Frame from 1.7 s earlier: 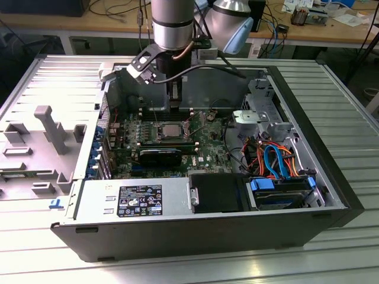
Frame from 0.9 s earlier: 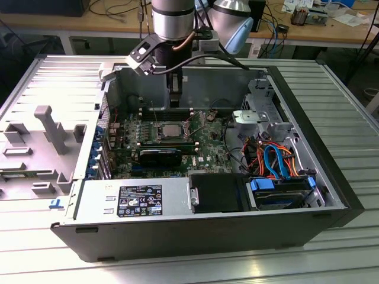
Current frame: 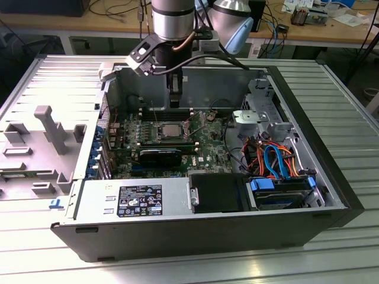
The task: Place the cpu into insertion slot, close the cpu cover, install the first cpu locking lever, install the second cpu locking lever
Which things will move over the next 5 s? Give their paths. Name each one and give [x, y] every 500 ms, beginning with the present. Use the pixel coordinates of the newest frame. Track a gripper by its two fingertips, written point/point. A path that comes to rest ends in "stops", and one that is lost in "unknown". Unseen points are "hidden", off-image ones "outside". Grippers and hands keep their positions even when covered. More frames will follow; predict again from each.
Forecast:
gripper: [174, 107]/[174, 107] [175, 109]/[175, 108] [176, 111]/[176, 110] [180, 112]/[180, 111] [188, 112]/[188, 112] [194, 112]/[194, 112] [196, 112]/[196, 112] [199, 113]/[199, 112] [210, 113]/[210, 113] [211, 118]/[211, 118] [207, 118]/[207, 118]

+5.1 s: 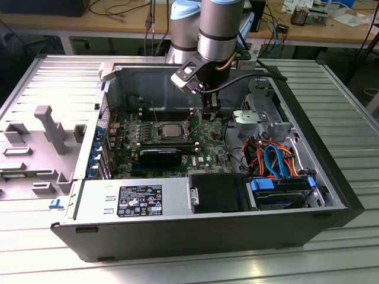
metal cpu cover: [193, 123] [191, 122] [189, 122] [188, 122] [186, 121] [183, 122] [179, 124] [176, 126] [173, 129] stops
gripper: [205, 118]/[205, 118] [200, 118]/[200, 118] [199, 118]/[199, 118] [195, 119]/[195, 118] [193, 119]/[193, 119] [190, 119]/[190, 119] [181, 121]/[181, 121] [173, 124]/[173, 124] [168, 129]/[168, 129] stops

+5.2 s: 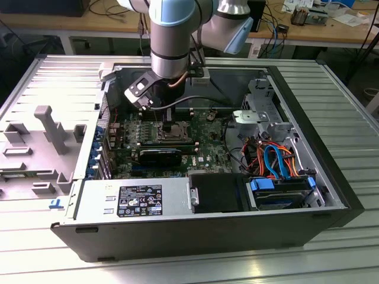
gripper: [167, 130]/[167, 130] [170, 128]/[170, 128] [173, 126]/[173, 126] [173, 121]/[173, 121] [174, 117]/[174, 117] stops

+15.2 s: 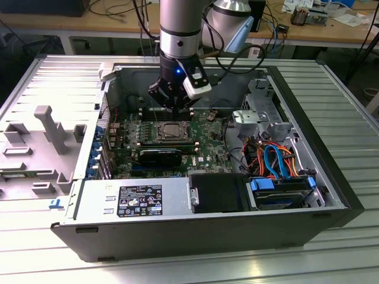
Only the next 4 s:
gripper: [175, 119]/[175, 119] [175, 118]/[175, 118] [175, 118]/[175, 118] [174, 118]/[174, 118] [168, 118]/[168, 118] [161, 118]/[161, 118] [155, 118]/[155, 118] [148, 116]/[148, 116] [146, 113]/[146, 113]

